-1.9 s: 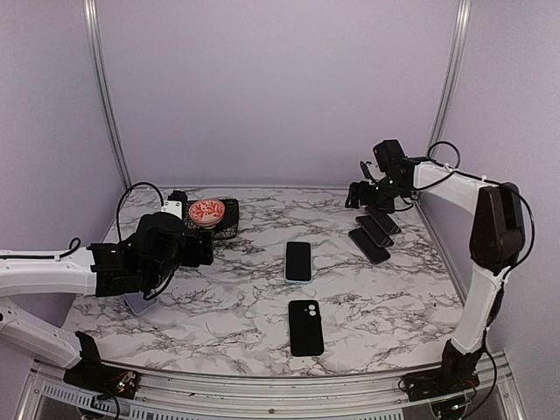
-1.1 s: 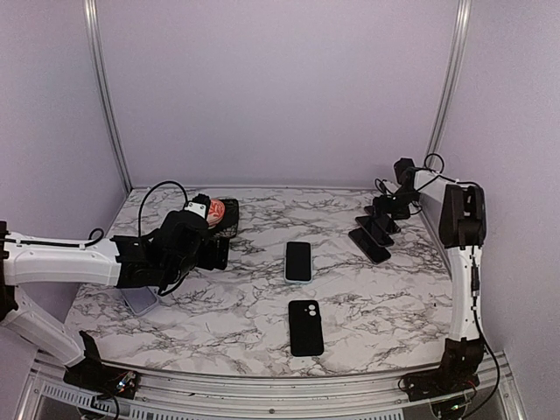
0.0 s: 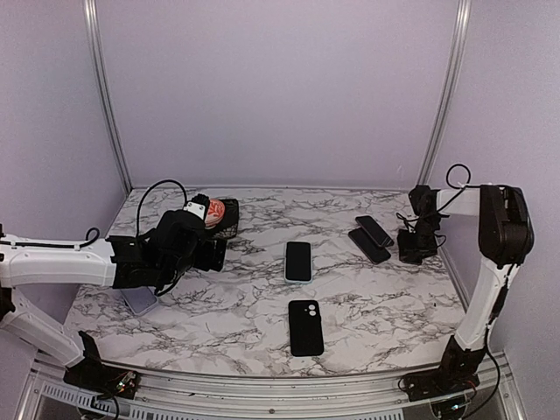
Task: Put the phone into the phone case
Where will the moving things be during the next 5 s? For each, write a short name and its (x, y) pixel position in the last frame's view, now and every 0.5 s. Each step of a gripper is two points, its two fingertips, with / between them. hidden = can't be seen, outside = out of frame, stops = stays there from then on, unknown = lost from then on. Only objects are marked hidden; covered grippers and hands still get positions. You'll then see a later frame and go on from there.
black phone: (409, 248) (410, 249) (411, 249) (411, 245) (396, 224) (352, 243) (341, 263) (328, 287) (316, 311) (317, 316) (317, 321)
black phone case: (305, 327) (305, 327) (305, 327) (305, 327) (305, 327) (308, 327) (316, 327) stops
robot's left gripper: (187, 233)/(224, 243) (184, 234)/(221, 244) (182, 234)/(219, 244) (181, 233)/(218, 243) (236, 269)/(258, 293) (281, 326)/(284, 347) (300, 329)/(302, 346) (248, 256)/(268, 268) (221, 255)/(249, 263) stops
robot's right gripper: (400, 259)/(419, 258) (399, 247)/(425, 250) (400, 246)/(421, 249) (401, 248)/(420, 250) (385, 217)/(406, 218) (337, 243)/(360, 240) (335, 253)/(359, 251) (308, 298)/(333, 290) (300, 314)/(326, 307) (303, 315)/(330, 307) (302, 322)/(329, 314)

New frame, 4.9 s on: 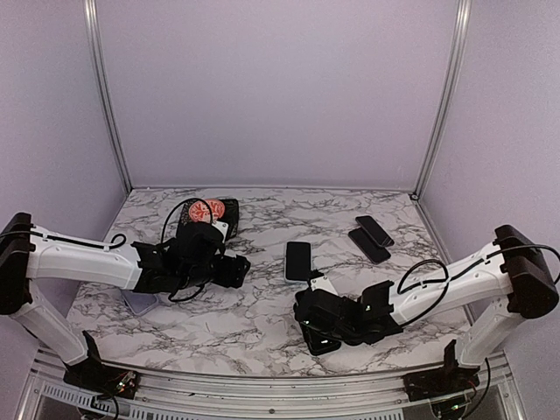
black phone: (317, 319) (318, 325) (318, 329) (318, 331) (318, 331) (317, 329) (307, 311) (283, 262) (270, 250) (271, 250) (271, 270)
black phone case: (317, 325) (317, 327) (318, 331) (318, 333) (318, 333) (317, 331) (307, 312) (283, 263) (270, 251) (271, 250) (271, 270)
robot's left gripper: (221, 258)/(249, 266) (221, 260)/(248, 268) (220, 259)/(248, 268) (220, 259)/(247, 268) (219, 259)/(247, 268) (218, 259)/(246, 268) (220, 254)/(250, 263) (244, 247)/(266, 248) (249, 236)/(257, 237) (259, 237)/(260, 238) (262, 259)/(264, 261)
robot's right gripper: (302, 321)/(328, 313) (303, 326)/(330, 320) (304, 333)/(331, 326) (303, 342)/(339, 331) (304, 349)/(339, 338) (305, 349)/(333, 338) (297, 331)/(325, 321) (267, 274)/(296, 263) (254, 268)/(283, 254) (255, 269)/(284, 254) (275, 274)/(305, 247)

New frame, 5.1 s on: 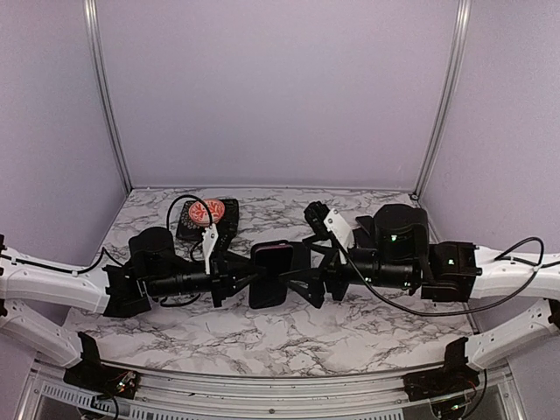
black phone: (270, 274) (279, 302) (282, 301) (281, 294) (278, 288) (275, 284) (274, 274) (275, 274) (277, 277) (275, 259) (272, 233)
black phone case: (270, 274) (279, 302) (282, 301) (281, 294) (278, 288) (275, 284) (274, 274) (275, 274) (277, 277) (275, 259) (272, 233)
robot's left gripper: (264, 268)/(265, 271) (272, 297)/(272, 302) (272, 282)/(271, 307) (278, 300)/(278, 304) (275, 295)/(275, 300) (273, 292)/(273, 297) (271, 280)/(272, 285) (274, 282)/(274, 287) (277, 287)/(277, 292) (273, 278)/(273, 282) (196, 228)/(230, 228)
robot's right gripper: (280, 279)/(302, 245) (278, 300)/(279, 284) (282, 294)/(282, 290) (282, 288)/(282, 277) (299, 272)/(300, 261) (296, 284)/(302, 249) (289, 290)/(289, 289) (285, 281)/(288, 261) (288, 270)/(288, 267) (285, 274)/(286, 273) (282, 233)/(284, 233)

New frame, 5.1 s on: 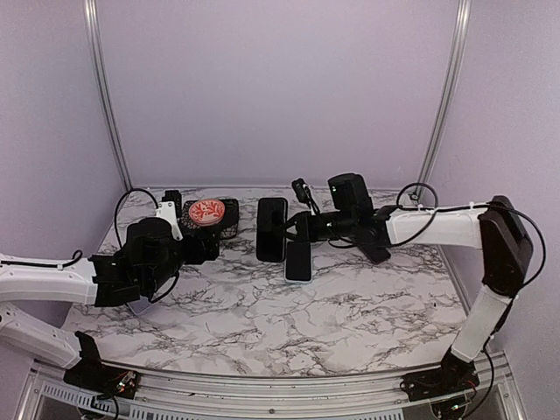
black phone: (271, 229) (257, 250) (248, 244) (236, 223) (233, 226) (229, 221) (233, 201) (236, 197) (243, 208) (257, 228) (259, 247)
black phone case: (271, 229) (257, 250) (248, 244) (236, 223) (233, 226) (229, 221) (233, 201) (236, 197) (243, 208) (257, 228) (259, 247)
robot's left gripper: (186, 230)/(221, 228) (166, 228)/(200, 222) (201, 225)/(227, 227) (230, 210)/(234, 217) (230, 212)/(231, 214) (228, 209)/(229, 211) (232, 217)/(234, 229) (235, 225)/(236, 227) (236, 227)/(239, 235) (183, 209)/(214, 207) (174, 216)/(206, 211)
robot's right gripper: (278, 232)/(279, 232) (261, 253)/(262, 254) (257, 237)/(258, 237) (248, 228)/(247, 227) (251, 245)/(248, 233) (250, 250)/(250, 248) (253, 234)/(252, 232) (254, 229)/(252, 221) (249, 203)/(249, 202) (264, 217)/(265, 217) (263, 245)/(268, 248)

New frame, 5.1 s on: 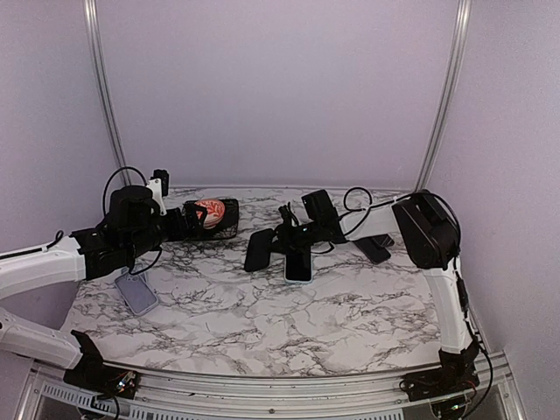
lavender phone case: (136, 292) (136, 292) (136, 292) (136, 292) (136, 292) (138, 291) (175, 282) (234, 280) (265, 301) (296, 322) (297, 323)
robot's left gripper: (174, 216)/(205, 211) (171, 219)/(202, 212) (144, 259)/(176, 246) (118, 296)/(134, 280) (107, 306)/(126, 291) (124, 293)/(128, 290) (125, 280)/(125, 280) (259, 292)/(259, 292) (282, 312)/(283, 312) (275, 315)/(293, 313) (257, 280)/(288, 277)
robot's right gripper: (264, 245)/(269, 249) (274, 236)/(283, 237) (320, 204)/(338, 200) (324, 230)/(340, 222) (320, 241)/(335, 233) (325, 240)/(340, 232) (328, 234)/(343, 224) (344, 235)/(359, 229) (348, 238)/(364, 232) (356, 226)/(381, 222) (359, 218)/(381, 217)

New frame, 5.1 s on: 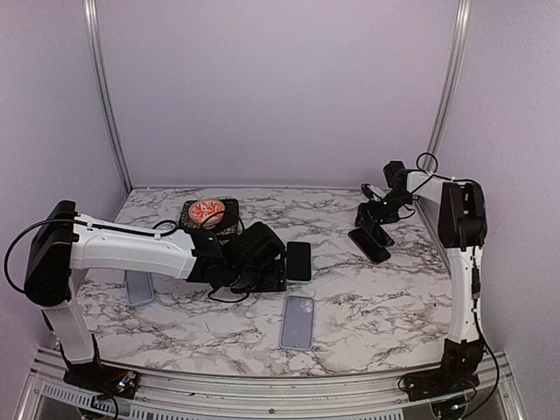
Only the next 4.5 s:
lavender phone case: (297, 323) (297, 323) (297, 323) (297, 323) (297, 323) (299, 323) (309, 322) (316, 321) stops
silver-edged phone: (374, 231) (384, 238) (398, 251) (408, 259) (410, 260) (395, 234) (372, 238) (345, 266) (327, 293) (319, 309)
robot's left gripper: (254, 281)/(285, 279) (252, 279)/(282, 276) (243, 285)/(273, 283) (243, 282)/(272, 281) (262, 295)/(280, 304) (265, 326)/(274, 336) (289, 332)/(297, 342) (251, 270)/(264, 275) (234, 272)/(256, 278) (213, 258)/(249, 260)
robot's right gripper: (357, 225)/(378, 224) (368, 231)/(384, 229) (391, 249)/(410, 247) (395, 257)/(417, 255) (399, 257)/(419, 255) (395, 216)/(418, 215) (361, 229)/(386, 228) (324, 266)/(350, 260) (301, 303)/(327, 292) (302, 313)/(327, 302)

